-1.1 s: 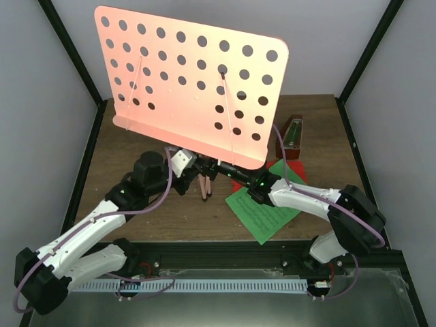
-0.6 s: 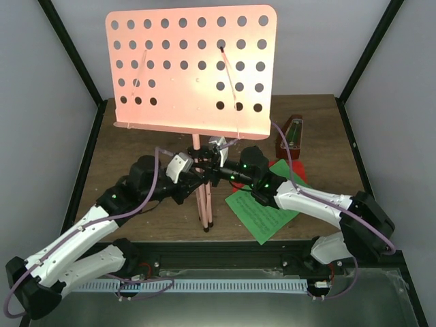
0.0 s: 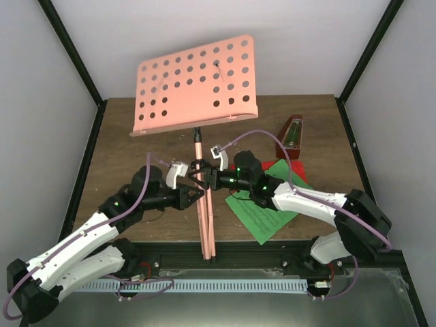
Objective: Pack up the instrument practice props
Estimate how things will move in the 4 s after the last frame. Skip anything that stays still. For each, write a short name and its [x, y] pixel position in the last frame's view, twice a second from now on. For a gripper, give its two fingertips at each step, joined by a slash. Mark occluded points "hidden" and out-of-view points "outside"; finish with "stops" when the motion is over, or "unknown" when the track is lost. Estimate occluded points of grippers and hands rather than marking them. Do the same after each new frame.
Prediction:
pink perforated music stand: [197, 112] [191, 138] [183, 146] [187, 144] [192, 142] [195, 144] [197, 146] stops
robot's left gripper: [201, 192]/[203, 192] [199, 199]/[201, 198] [196, 199]/[198, 198] [200, 193]/[202, 192] [208, 186]/[208, 186] [206, 182]/[213, 180] [170, 149]/[186, 148] [98, 150]/[112, 139] [107, 174]/[125, 164]
robot's right gripper: [190, 174]/[196, 173] [188, 185]/[196, 186] [185, 187]/[192, 187] [190, 182]/[198, 182] [200, 178]/[208, 176] [203, 170]/[216, 165] [227, 137]/[245, 130] [306, 136]/[330, 142] [308, 162]/[332, 167]

